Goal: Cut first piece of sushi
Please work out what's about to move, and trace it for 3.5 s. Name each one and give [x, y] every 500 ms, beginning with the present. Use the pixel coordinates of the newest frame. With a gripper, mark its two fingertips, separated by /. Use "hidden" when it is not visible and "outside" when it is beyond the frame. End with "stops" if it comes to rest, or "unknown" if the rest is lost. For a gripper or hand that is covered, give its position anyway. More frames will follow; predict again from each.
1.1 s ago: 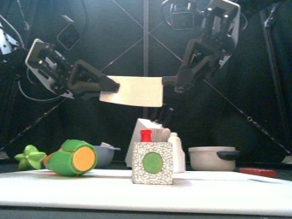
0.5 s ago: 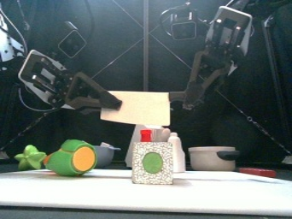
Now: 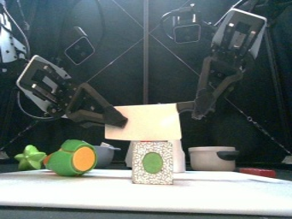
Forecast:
toy cleaver with black handle: [150, 121] [149, 124] [149, 126] [149, 131] [150, 149] [151, 151] [144, 154] [143, 155]
left gripper: [126, 123]/[123, 122] [126, 124]/[123, 123] [126, 126]/[123, 125] [126, 133]/[123, 131] [125, 147]/[122, 145] [127, 150]/[124, 148] [119, 156]/[116, 153] [120, 158]/[117, 155]
right gripper: [198, 117]/[195, 113] [200, 124]/[197, 119] [201, 126]/[198, 121] [202, 129]/[199, 125] [207, 155]/[203, 150] [208, 156]/[205, 152] [201, 153]/[198, 149] [196, 153]/[194, 149]

